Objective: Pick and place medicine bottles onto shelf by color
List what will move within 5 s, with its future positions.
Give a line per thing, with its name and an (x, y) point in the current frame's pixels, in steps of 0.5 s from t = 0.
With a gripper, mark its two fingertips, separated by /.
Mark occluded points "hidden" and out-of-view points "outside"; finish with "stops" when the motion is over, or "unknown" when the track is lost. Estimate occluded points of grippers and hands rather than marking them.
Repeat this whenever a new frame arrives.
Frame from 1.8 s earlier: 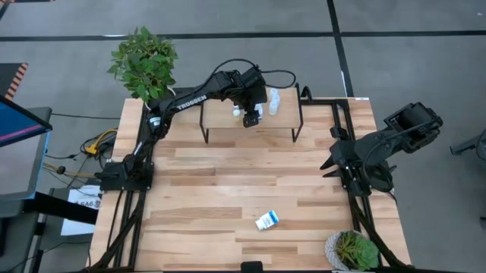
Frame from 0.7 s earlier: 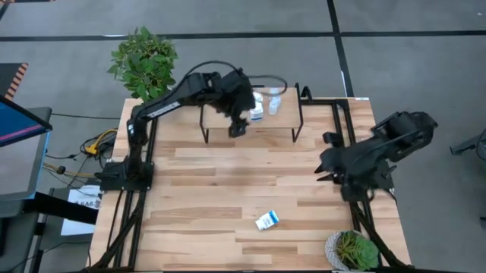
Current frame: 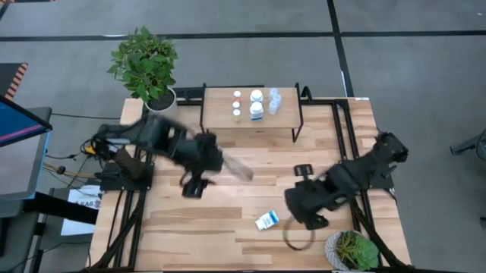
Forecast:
white medicine bottle with blue label: (267, 221) (267, 221) (267, 221) (267, 221) (267, 221) (268, 221) (268, 222) (269, 223) (270, 224) (271, 227) (264, 236)
robot's left gripper: (219, 165)/(216, 180) (232, 210)/(227, 224) (247, 218)/(246, 229) (250, 221)/(250, 231) (257, 221)/(256, 231) (256, 211)/(256, 221) (268, 210)/(267, 221) (258, 218)/(257, 229) (261, 218)/(261, 228) (273, 217)/(272, 227) (280, 204)/(280, 215)
robot's right gripper: (298, 201)/(296, 194) (296, 212)/(296, 205) (284, 228)/(283, 221) (273, 221)/(272, 216) (273, 220)/(272, 215) (273, 220)/(273, 216) (273, 221)/(272, 216) (276, 220)/(275, 215) (275, 220)/(275, 216) (280, 222)/(279, 217) (280, 223)/(280, 219)

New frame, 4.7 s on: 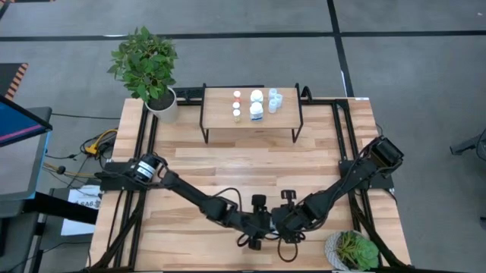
white medicine bottle with blue label: (272, 228) (259, 242) (246, 255) (246, 255) (246, 255) (250, 243) (253, 234) (256, 231) (256, 223) (257, 211) (255, 202)
robot's left gripper: (277, 213)/(276, 224) (279, 204)/(279, 215) (248, 206)/(247, 216) (232, 240)/(228, 251) (232, 265)/outside (241, 257)/(237, 268) (247, 234)/(243, 244) (232, 203)/(229, 213) (201, 198)/(198, 208) (199, 185)/(196, 196) (199, 183)/(197, 194)
robot's right gripper: (280, 221)/(280, 217) (281, 222)/(281, 217) (282, 228)/(282, 223) (271, 251)/(270, 246) outside/(263, 271) (256, 267)/(256, 263) (262, 240)/(263, 235) (281, 221)/(282, 216) (261, 248)/(261, 243) (257, 236)/(258, 232) (261, 207)/(262, 203)

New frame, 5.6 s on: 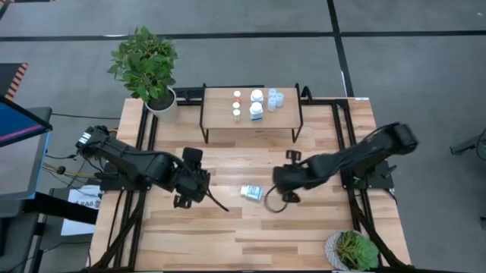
robot's left gripper: (201, 172)/(198, 183) (222, 182)/(221, 193) (231, 183)/(230, 193) (238, 183)/(237, 193) (241, 187)/(240, 196) (249, 186)/(247, 196) (258, 182)/(256, 192) (249, 180)/(247, 190) (229, 175)/(227, 184) (201, 154)/(202, 164) (198, 149)/(199, 160)
robot's right gripper: (280, 178)/(280, 173) (279, 190)/(279, 186) (270, 195)/(271, 186) (260, 199)/(261, 185) (254, 201)/(255, 187) (257, 203)/(258, 189) (258, 205)/(259, 191) (254, 204)/(255, 190) (252, 201)/(254, 187) (251, 198)/(252, 184) (240, 198)/(240, 183)

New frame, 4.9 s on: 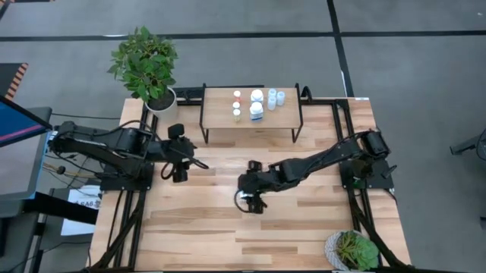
white medicine bottle with blue label: (248, 195) hidden hidden hidden hidden hidden (268, 161) (267, 146) (262, 132) (256, 123) (257, 118)
robot's left gripper: (197, 148)/(198, 159) (200, 152)/(201, 162) (204, 155)/(204, 166) stops
robot's right gripper: (243, 198)/(244, 183) (249, 203)/(249, 188) (250, 200)/(250, 186) (249, 203)/(249, 189) (250, 202)/(249, 189) (246, 194)/(246, 187) (265, 163)/(269, 156) (271, 146)/(277, 140) (260, 133)/(264, 126) (253, 125)/(257, 119) (255, 119)/(259, 113)

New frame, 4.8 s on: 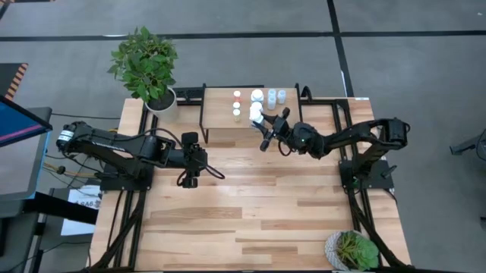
robot's left gripper: (206, 155)/(206, 166) (207, 155)/(207, 166) (207, 155)/(207, 166) (207, 155)/(207, 166) (207, 155)/(207, 166) (208, 155)/(208, 166) (209, 155)/(209, 166) (209, 155)/(209, 166) (191, 152)/(191, 163) (198, 160)/(198, 170) (194, 162)/(194, 172)
robot's right gripper: (254, 120)/(259, 115) (256, 116)/(260, 110) (255, 117)/(261, 109) (254, 117)/(262, 107) (253, 113)/(261, 101) (257, 142)/(261, 131) (255, 129)/(259, 120) (258, 135)/(262, 126) (298, 162)/(298, 156) (307, 172)/(307, 172) (308, 168)/(308, 167)

